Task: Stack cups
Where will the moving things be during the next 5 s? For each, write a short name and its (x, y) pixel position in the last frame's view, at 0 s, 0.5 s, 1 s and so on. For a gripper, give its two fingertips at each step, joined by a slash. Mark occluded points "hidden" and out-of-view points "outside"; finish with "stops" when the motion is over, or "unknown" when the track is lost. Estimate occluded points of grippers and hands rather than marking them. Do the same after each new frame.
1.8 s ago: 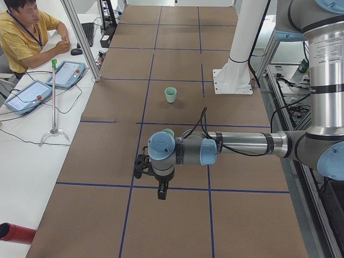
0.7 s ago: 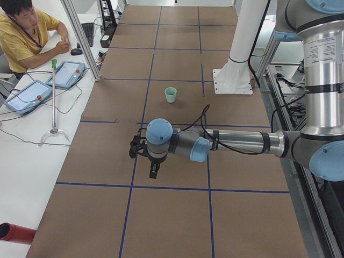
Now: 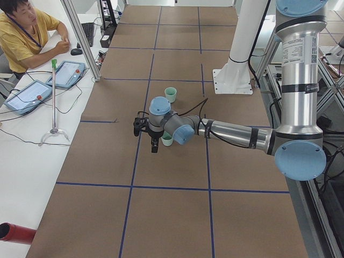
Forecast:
light green cup: (168, 138) (168, 138) (168, 138) (168, 138) (167, 134) (166, 125) (165, 110) (163, 89) (165, 85) (168, 85) (170, 85)
robot gripper: (154, 152)/(155, 149) (159, 145)/(160, 142) (163, 144)/(163, 140) (167, 144)/(167, 138) (168, 140)/(168, 134) (167, 131)/(167, 126) (166, 115)/(166, 110) (165, 91)/(165, 87) (167, 87)/(167, 84) (170, 87)/(170, 83) (172, 87)/(171, 84)

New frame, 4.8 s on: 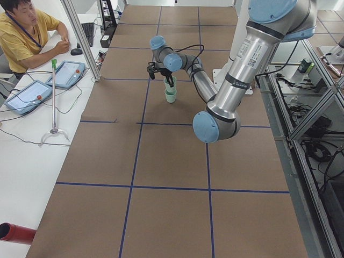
light green cup: (170, 84) (170, 86) (170, 87) (170, 92) hidden hidden hidden (170, 92) stops
robot gripper: (172, 87)/(171, 83) (172, 88)/(171, 84) (171, 89)/(171, 86) (171, 91)/(170, 88) (164, 106)/(163, 103) (156, 121)/(155, 119) (155, 155)/(154, 152) (159, 200)/(160, 196) (160, 201)/(161, 197) stops

